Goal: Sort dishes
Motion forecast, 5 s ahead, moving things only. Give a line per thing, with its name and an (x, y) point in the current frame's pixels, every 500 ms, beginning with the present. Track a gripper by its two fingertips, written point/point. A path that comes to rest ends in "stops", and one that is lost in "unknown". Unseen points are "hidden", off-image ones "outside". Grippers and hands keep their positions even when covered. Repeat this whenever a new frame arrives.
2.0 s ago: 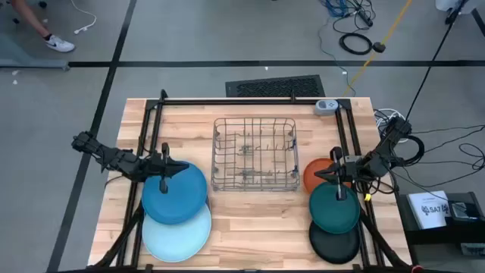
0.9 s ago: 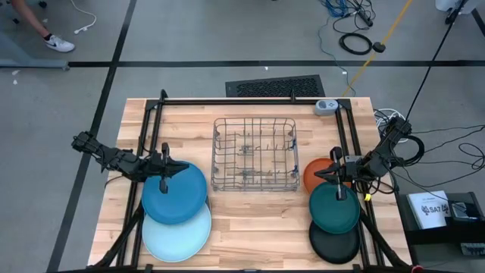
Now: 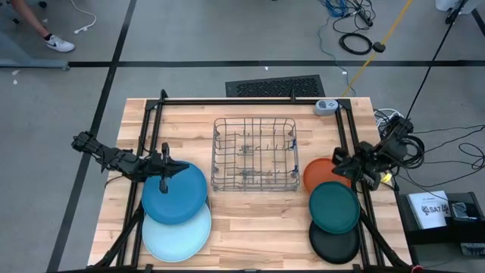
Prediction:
robot's left gripper: (189, 167)/(189, 167) (189, 167)/(189, 167) (187, 163)/(187, 163) (179, 156)/(179, 156) (174, 155)/(174, 155) (173, 153)/(172, 159) stops
robot's right gripper: (333, 171)/(333, 171) (348, 147)/(348, 146) (326, 156)/(326, 155) (277, 161)/(277, 161) (224, 183)/(224, 182) (196, 227)/(196, 227) (188, 230)/(188, 229) (192, 235)/(189, 224) (189, 227)/(186, 216) (194, 223)/(191, 212) (194, 215)/(191, 205)

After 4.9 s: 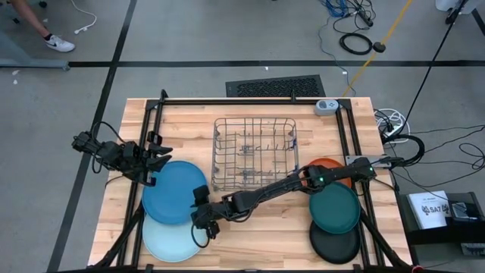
blue plate: (175, 192) (177, 188) (181, 186) (179, 191) (172, 184) (199, 148) (262, 125) (273, 145) (268, 164) (228, 180) (199, 156)
light blue plate: (176, 227) (175, 222) (175, 219) (175, 217) (177, 215) stops
robot's left gripper: (172, 150)/(171, 157) (172, 150)/(171, 157) (172, 151)/(172, 157) (172, 150)/(171, 156) (130, 150)/(126, 157) (116, 166)/(112, 173) (117, 167)/(113, 174) (125, 160)/(122, 167) (128, 158)/(124, 165) (124, 155)/(120, 162) (120, 153)/(116, 160)
robot's right gripper: (193, 216)/(191, 206) (195, 213)/(193, 206) (193, 208)/(193, 208) (189, 218)/(189, 218) (183, 221)/(183, 221) (200, 179)/(200, 179) (255, 149)/(255, 149) (262, 173)/(262, 173) (264, 189)/(264, 189) (226, 212)/(226, 212) (199, 183)/(199, 183)

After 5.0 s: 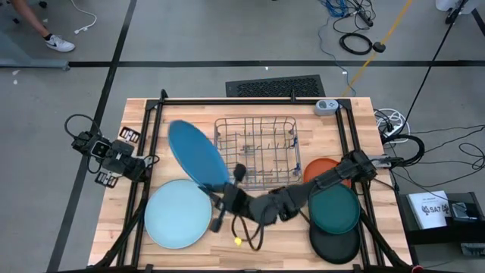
blue plate: (199, 156) (229, 143) (260, 130) (288, 116) (301, 99) (308, 97) (306, 117) (302, 131) (299, 142) (295, 148) (292, 149)
robot's left gripper: (120, 153)/(116, 160) (120, 153)/(116, 160) (120, 153)/(117, 161) (121, 153)/(117, 161) (122, 152)/(118, 159) (129, 146)/(126, 153) (134, 137)/(132, 144) (137, 138)/(135, 145) (134, 135)/(132, 142) stops
robot's right gripper: (199, 183)/(199, 183) (191, 180)/(191, 179) (253, 160)/(253, 159) (292, 145)/(292, 145) (301, 139)/(301, 138) (326, 110)/(326, 110) (307, 135)/(307, 135) (309, 155)/(309, 155) (305, 159)/(305, 159) (297, 160)/(297, 160) (293, 161)/(293, 161)

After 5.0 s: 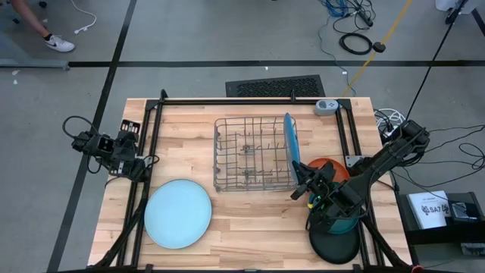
blue plate: (292, 149) (290, 149) (289, 149) (291, 148) (291, 148) (290, 148) (293, 152) (293, 159) (294, 150) (296, 143) (300, 141)
robot's left gripper: (133, 135)/(132, 141) (133, 135)/(132, 141) (138, 138)/(136, 145) (184, 152)/(183, 159) (253, 148)/(254, 152) (282, 139)/(282, 140) (292, 140)/(292, 141) (291, 142)/(291, 143) (290, 144)/(290, 144) (290, 145)/(290, 145) (294, 141)/(294, 142)
robot's right gripper: (293, 161)/(293, 161) (290, 164)/(295, 159) (292, 162)/(296, 159) (293, 161)/(295, 159) (293, 161)/(295, 159) (292, 162)/(295, 160) (289, 169)/(294, 164) (286, 169)/(295, 160) (291, 166)/(296, 161) (298, 165)/(299, 165) (298, 168)/(301, 166)

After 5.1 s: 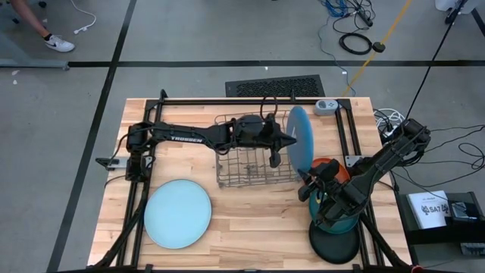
robot's left gripper: (296, 140)/(296, 141) (295, 138)/(296, 143) (293, 139)/(294, 144) (292, 144)/(292, 149) (287, 138)/(288, 143) (272, 132)/(273, 138) (270, 137)/(271, 142) (264, 151)/(263, 157) (219, 159)/(219, 165) (192, 215)/(191, 220) (192, 236)/(191, 248)
robot's right gripper: (298, 170)/(301, 167) (296, 172)/(304, 165) (297, 170)/(307, 161) (304, 161)/(315, 152) (303, 159)/(313, 147) (301, 160)/(312, 148) (300, 163)/(311, 152) (286, 157)/(298, 146) (255, 175)/(255, 174) (251, 177)/(251, 176) (251, 179)/(251, 178)

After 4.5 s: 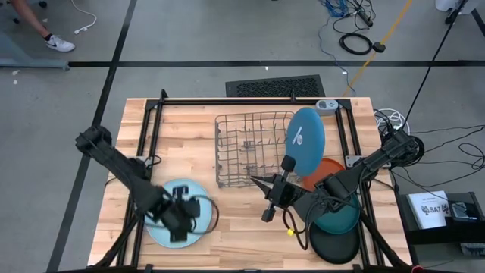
light blue plate: (178, 213) (181, 212) (184, 211) (186, 209) (187, 208) (190, 207) (191, 212) (191, 215) (192, 213) (186, 217) (190, 205)
robot's left gripper: (192, 215)/(191, 220) (192, 236)/(191, 248) (191, 233)/(192, 245) (191, 242)/(191, 242) (188, 239)/(188, 239) (186, 230)/(186, 230) (186, 230)/(186, 230) (187, 233)/(187, 233) (188, 233)/(188, 233) (188, 233)/(188, 233) (194, 239)/(194, 239)
robot's right gripper: (251, 177)/(251, 176) (251, 179)/(251, 178) (251, 180)/(251, 179) (251, 180)/(251, 179) (247, 195)/(247, 194) (240, 219)/(239, 212) (219, 229)/(215, 215) (221, 239)/(216, 228) (217, 229)/(213, 223) (208, 235)/(208, 235) (201, 231)/(201, 231)

